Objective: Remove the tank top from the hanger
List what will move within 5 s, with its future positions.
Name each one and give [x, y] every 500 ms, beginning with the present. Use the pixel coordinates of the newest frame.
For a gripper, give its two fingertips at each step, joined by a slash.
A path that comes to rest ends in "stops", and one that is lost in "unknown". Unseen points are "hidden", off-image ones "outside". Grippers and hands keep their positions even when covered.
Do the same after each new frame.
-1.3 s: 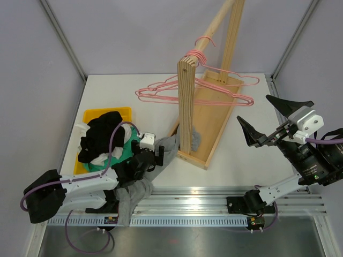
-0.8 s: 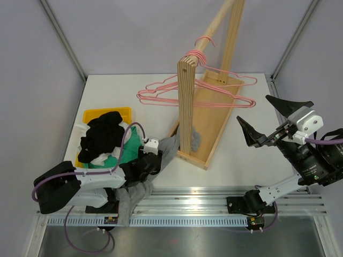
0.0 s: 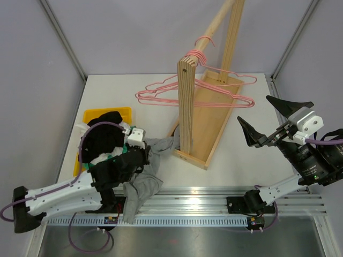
grey tank top: [146, 171] [123, 151] [99, 118] [105, 103] [108, 102] [105, 120] [110, 132] stops
robot's left gripper: [148, 146]/[149, 146] [107, 124]/[108, 124] [76, 91]/[77, 91] [77, 61]/[78, 61] [72, 56]/[72, 56] [85, 97]/[86, 97] [88, 122]/[89, 122] [85, 128]/[87, 127] [66, 129]/[89, 120] [64, 85]/[89, 80] [83, 79]/[106, 80]
robot's right gripper: [237, 116]/[264, 96] [237, 116]/[265, 96] [237, 116]/[264, 96] [238, 116]/[265, 96] [240, 115]/[267, 95] [241, 115]/[268, 95] [241, 115]/[268, 95] [241, 115]/[268, 94] [241, 115]/[268, 94] [258, 106]/[285, 89] [304, 79]/[330, 76]

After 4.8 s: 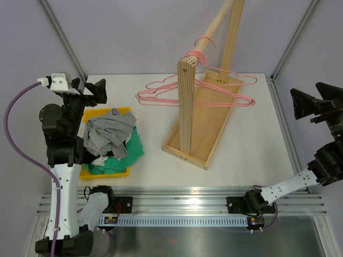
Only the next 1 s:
robot's right gripper: [291, 88]/[316, 82] [314, 70]/[342, 69] [302, 70]/[334, 67]

